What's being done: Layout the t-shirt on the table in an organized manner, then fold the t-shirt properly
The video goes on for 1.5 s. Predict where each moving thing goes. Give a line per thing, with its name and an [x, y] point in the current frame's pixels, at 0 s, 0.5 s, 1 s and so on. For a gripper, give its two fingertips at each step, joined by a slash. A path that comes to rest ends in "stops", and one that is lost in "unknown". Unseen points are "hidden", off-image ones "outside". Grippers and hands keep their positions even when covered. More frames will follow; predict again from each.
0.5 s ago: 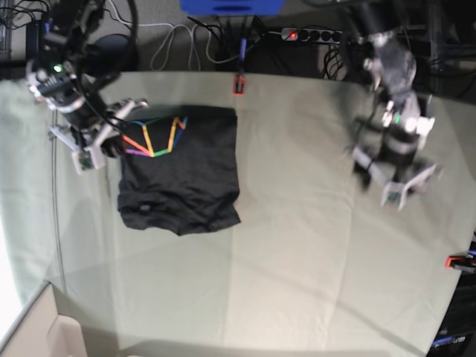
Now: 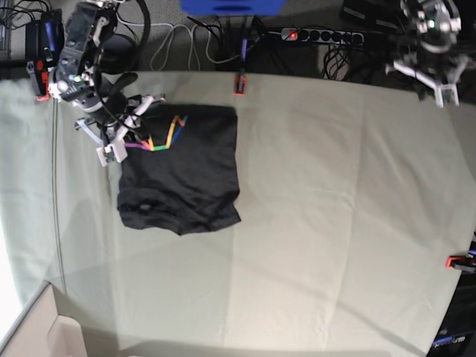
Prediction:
robot's left gripper: [431, 95]/[421, 96] [377, 50]/[377, 50] [321, 18]/[321, 18] [324, 16]/[324, 16]
robot's right gripper: [144, 135]/[139, 136] [88, 88]/[83, 88] [149, 23]/[145, 23] outside

